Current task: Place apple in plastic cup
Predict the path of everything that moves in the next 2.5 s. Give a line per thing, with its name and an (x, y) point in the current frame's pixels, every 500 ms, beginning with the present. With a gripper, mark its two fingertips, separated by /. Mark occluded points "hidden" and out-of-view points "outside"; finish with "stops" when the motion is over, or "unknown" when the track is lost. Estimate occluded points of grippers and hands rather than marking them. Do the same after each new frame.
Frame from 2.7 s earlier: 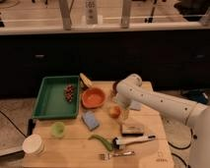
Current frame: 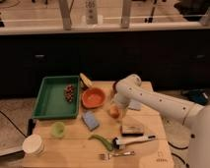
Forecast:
red-orange apple: (114, 112) (114, 111) (113, 110) (112, 109) stops
robot's right gripper: (121, 118)/(112, 106) (117, 113)/(115, 111) (117, 112)/(116, 111) (116, 110)/(115, 109) (113, 107)/(112, 106) (109, 107)/(108, 106)

